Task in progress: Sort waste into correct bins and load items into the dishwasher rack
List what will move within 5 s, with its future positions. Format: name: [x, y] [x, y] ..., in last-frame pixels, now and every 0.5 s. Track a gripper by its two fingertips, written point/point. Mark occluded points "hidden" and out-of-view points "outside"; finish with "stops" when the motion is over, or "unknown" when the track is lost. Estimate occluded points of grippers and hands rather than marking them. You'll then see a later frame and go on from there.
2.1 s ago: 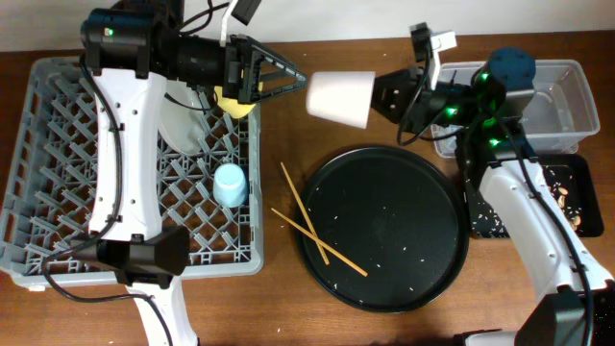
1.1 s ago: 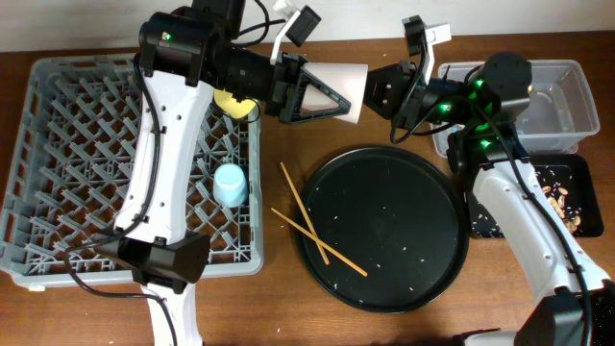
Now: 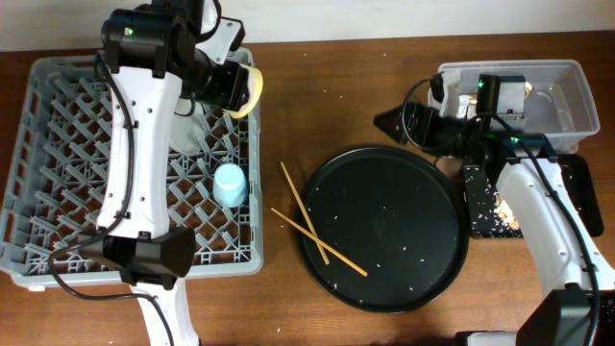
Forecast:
white cup: hidden [226, 130] [228, 141] stops
wooden chopstick: [305, 213] [305, 213] [305, 213] [305, 213] [305, 213] [305, 213] [305, 213] [305, 213] [305, 213] [311, 205] [326, 186]
wooden chopstick: [319, 242] [319, 242] [319, 242] [319, 242] [319, 242] [319, 242] [319, 242] [319, 242] [320, 242] [327, 241] [339, 239]
robot's left gripper: [215, 91]/[247, 98] [211, 126]/[239, 132] [206, 128]/[245, 135] [163, 81]/[218, 88] [134, 84]/[190, 86] [137, 88]/[192, 90] [204, 94]/[252, 98] [302, 174]/[338, 183] [298, 214]/[331, 215] [306, 220]/[326, 219] [313, 222]/[315, 222]
robot's right gripper: [376, 121]/[401, 132] [393, 142]/[429, 153] [393, 145]/[430, 155] [328, 200]/[354, 193] [298, 224]/[316, 217] [306, 223]/[320, 218] [358, 161]/[378, 165] [403, 170]/[431, 178] [398, 160]/[435, 170] stops

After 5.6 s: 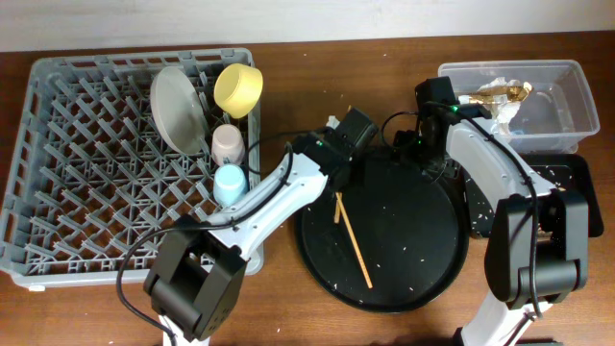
wooden chopstick: [343, 164] [299, 163] [256, 162] [212, 161] stops
wooden chopstick: [353, 237] [353, 237] [353, 237] [354, 237] [342, 226] [321, 207] [294, 193] [257, 189] [219, 185] [211, 185] [211, 185]
robot's left gripper: [341, 177]/[342, 177] [245, 133]/[246, 133] [176, 148]/[222, 144] [295, 171]/[329, 171] [338, 205]/[354, 204] [351, 205]/[351, 205] [244, 134]/[244, 134] [184, 136]/[216, 137] [159, 96]/[217, 88] stops
robot's right gripper: [398, 159]/[436, 170] [397, 157]/[436, 168] [397, 156]/[435, 167] [397, 156]/[435, 167] [417, 129]/[456, 150] [417, 128]/[457, 151] [416, 130]/[456, 152] [414, 132]/[456, 152] [486, 175]/[546, 192] [442, 196]/[497, 193] [418, 214]/[465, 207]

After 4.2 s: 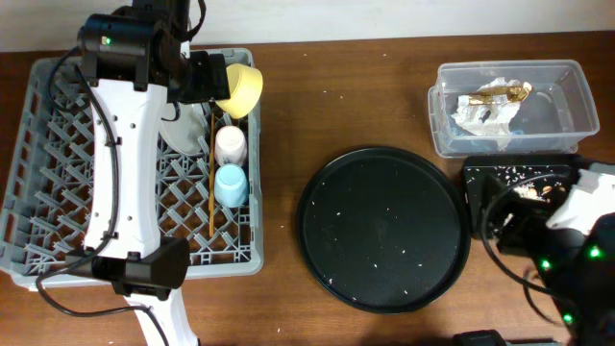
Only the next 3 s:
robot's left gripper: [159, 96]/[217, 88] [159, 96]/[217, 88] [159, 96]/[217, 88] [164, 126]/[220, 133] [160, 213]/[214, 216] [159, 218]/[213, 222] [159, 218]/[213, 222]
robot's right gripper: [484, 178]/[547, 190] [420, 212]/[468, 205] stops

